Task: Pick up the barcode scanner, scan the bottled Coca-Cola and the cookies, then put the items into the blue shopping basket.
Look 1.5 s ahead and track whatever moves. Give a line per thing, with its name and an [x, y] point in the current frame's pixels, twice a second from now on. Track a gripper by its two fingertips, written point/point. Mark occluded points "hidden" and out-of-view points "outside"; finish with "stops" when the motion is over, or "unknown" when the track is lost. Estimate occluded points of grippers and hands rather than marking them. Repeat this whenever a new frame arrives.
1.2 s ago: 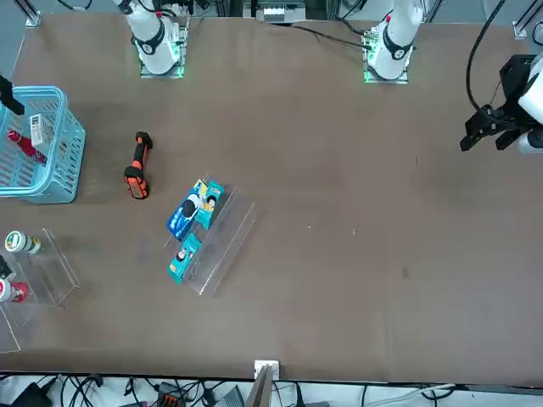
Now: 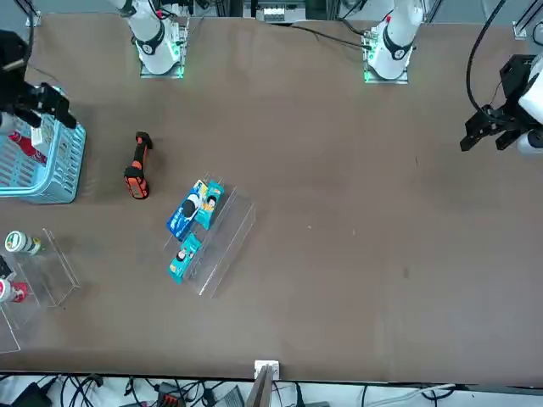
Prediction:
left gripper: [74, 127]/[37, 126] [83, 128]/[47, 127] [86, 136]/[50, 135] [90, 144]/[55, 141]

